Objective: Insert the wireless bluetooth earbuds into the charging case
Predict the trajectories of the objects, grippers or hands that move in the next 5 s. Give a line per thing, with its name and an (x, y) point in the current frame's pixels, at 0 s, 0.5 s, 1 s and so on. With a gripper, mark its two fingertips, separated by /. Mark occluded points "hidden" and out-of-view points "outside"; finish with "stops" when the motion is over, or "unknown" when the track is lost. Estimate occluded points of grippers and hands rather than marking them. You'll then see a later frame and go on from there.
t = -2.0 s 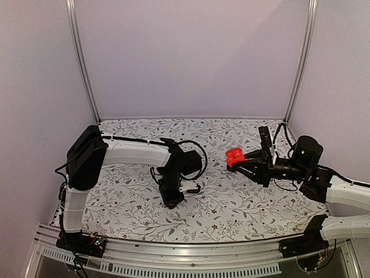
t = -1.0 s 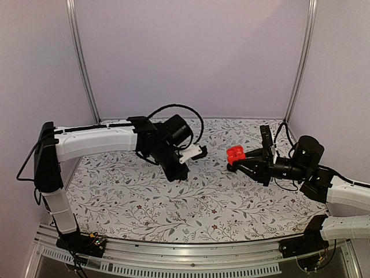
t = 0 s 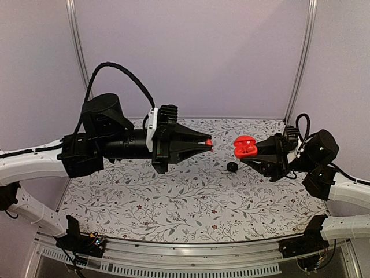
red charging case: (245, 147) (243, 136) (242, 130) (243, 127) (243, 127) (244, 127) (245, 129) (245, 133) (236, 149) (230, 154) (228, 156)
red earbud: (209, 144) (224, 132) (231, 123) (236, 120) (240, 120) (241, 120) hidden (243, 134) (233, 151) (226, 157) (224, 158)
robot's left gripper: (211, 139)/(211, 145) (229, 138)/(230, 143) (227, 119)/(230, 122) (234, 117)/(237, 120) (238, 119)/(240, 122) (240, 120)/(244, 123) (240, 118)/(249, 128) (218, 99)/(230, 110) (196, 113)/(203, 133) (211, 138)/(210, 167) (222, 147)/(220, 175)
robot's right gripper: (242, 157)/(241, 150) (236, 149)/(237, 142) (237, 137)/(240, 131) (237, 134)/(240, 129) (237, 133)/(240, 128) (238, 133)/(242, 128) (239, 136)/(242, 131) (240, 140)/(242, 135) (233, 158)/(234, 151) (228, 165)/(226, 159) (226, 164)/(225, 158)

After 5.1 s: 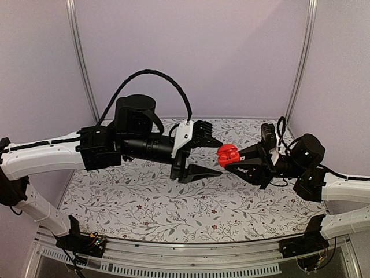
red charging case: (228, 156) (230, 152) (226, 148) (223, 147) (221, 147) (221, 146) (220, 145) (220, 144) (219, 146) stops
robot's left gripper: (222, 147)/(221, 175) (230, 167)/(226, 192) (215, 143)/(216, 184) (219, 139)/(223, 177) (221, 149)/(222, 181) (215, 135)/(220, 163) (217, 137)/(221, 158) (215, 138)/(217, 152) (218, 135)/(221, 158) (218, 138)/(220, 156) (219, 139)/(221, 157)
robot's right gripper: (226, 164)/(225, 158) (227, 159)/(226, 154) (223, 152)/(223, 149) (220, 152)/(220, 149) (218, 153)/(219, 151) (219, 151)/(219, 149) (217, 152)/(218, 150) (218, 148)/(219, 147) (216, 152)/(217, 151) stops

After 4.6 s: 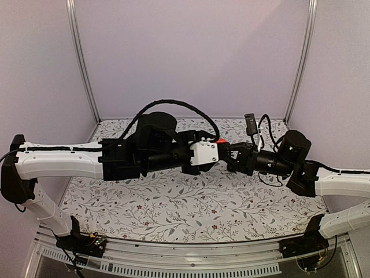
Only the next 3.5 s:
red charging case: (219, 147) (217, 149) (210, 158) (207, 167) (204, 174) stops
robot's left gripper: (218, 138)/(220, 156) (218, 140)/(220, 157) (201, 150)/(205, 163) (198, 164)/(203, 174) (201, 170)/(206, 178) (193, 161)/(204, 176) (141, 117)/(156, 117) (125, 147)/(140, 141)
robot's right gripper: (216, 153)/(216, 151) (215, 153)/(217, 148) (236, 132)/(242, 129) (237, 137)/(245, 133) (237, 139)/(245, 135) (235, 142)/(244, 138) (257, 126)/(266, 128) (259, 147)/(269, 150)

